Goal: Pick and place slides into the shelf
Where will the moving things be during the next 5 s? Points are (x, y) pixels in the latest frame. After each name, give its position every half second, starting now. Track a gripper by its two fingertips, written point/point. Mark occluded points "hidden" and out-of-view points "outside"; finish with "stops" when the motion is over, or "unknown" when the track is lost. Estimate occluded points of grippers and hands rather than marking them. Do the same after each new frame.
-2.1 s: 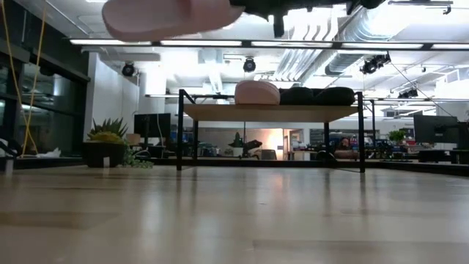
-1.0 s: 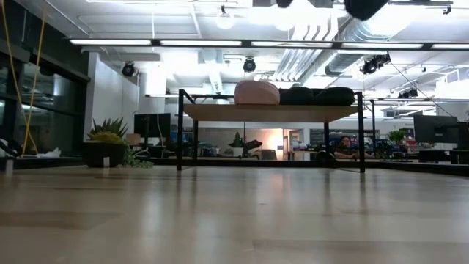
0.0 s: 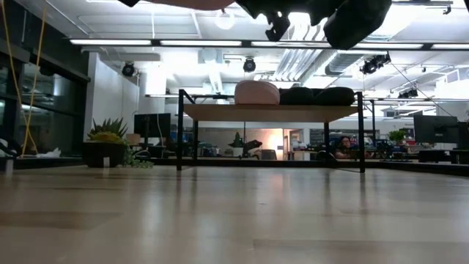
pink slide sandal: (191, 1) hidden hidden hidden (189, 8) (193, 6) (198, 4) (200, 1) (203, 0) (204, 0) hidden
robot's left gripper: outside outside outside outside outside/(174, 22) outside/(180, 9) outside/(182, 14) outside/(183, 17) outside/(188, 16) (195, 3)/(191, 10) outside
robot's right gripper: outside outside outside (223, 18)/(223, 19) (221, 18)/(221, 19) (219, 15)/(219, 16) (217, 9)/(217, 10) (218, 2)/(218, 3) outside outside outside

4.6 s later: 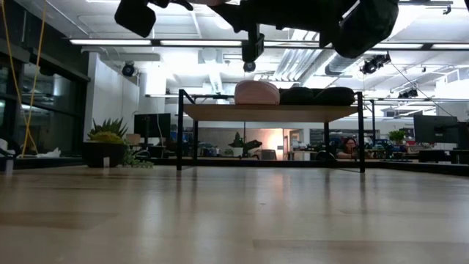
robot's left gripper: (194, 3)/(191, 10) outside outside outside outside outside outside outside outside outside outside
robot's right gripper: outside outside outside outside outside outside outside outside outside outside (195, 17)/(195, 18)

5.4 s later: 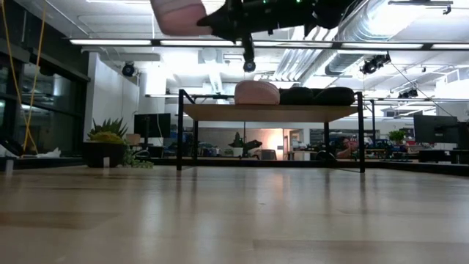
pink slide sandal: (180, 13) (189, 15) (204, 53) (211, 66) (212, 69) (207, 64) (199, 70) (203, 60) (211, 46) (208, 44) (203, 46)
robot's right gripper: (200, 26)/(201, 27) (204, 25)/(204, 26) (218, 60)/(218, 61) (225, 71)/(225, 72) (225, 73)/(226, 74) (219, 65)/(223, 69) (218, 61)/(222, 67) (219, 58)/(220, 60) (228, 39)/(228, 40) (240, 39)/(241, 40) (217, 37)/(217, 38)

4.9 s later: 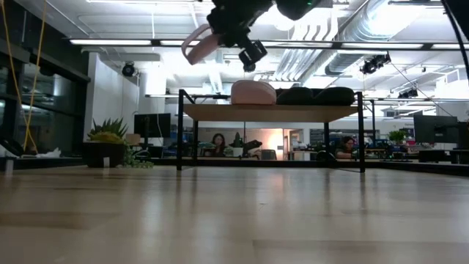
pink slide sandal: (203, 45) (204, 53) (204, 61) (205, 69) (204, 70) (203, 71) (203, 75) (204, 81) stops
robot's right gripper: (218, 39)/(219, 40) (218, 42)/(218, 43) (218, 58)/(219, 58) (219, 62)/(220, 63) (217, 62)/(218, 63) (216, 62)/(218, 65) (213, 61)/(218, 67) (209, 60)/(218, 71) (209, 56)/(220, 69) (198, 65)/(209, 78) (204, 57)/(215, 70)

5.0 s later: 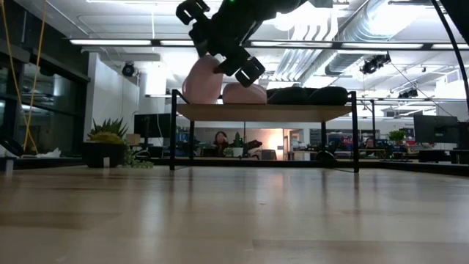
pink slide sandal: (202, 81) (204, 81) (207, 83) (207, 83) (207, 83) (207, 83) (203, 86) (197, 92) stops
robot's right gripper: (204, 57)/(215, 70) (206, 56)/(219, 67) (215, 42)/(231, 51) (214, 6)/(228, 17) (215, 37)/(226, 45) (226, 55)/(234, 60) (222, 69)/(229, 73) (214, 76)/(222, 79) (218, 78)/(225, 81) (223, 32)/(228, 40) outside

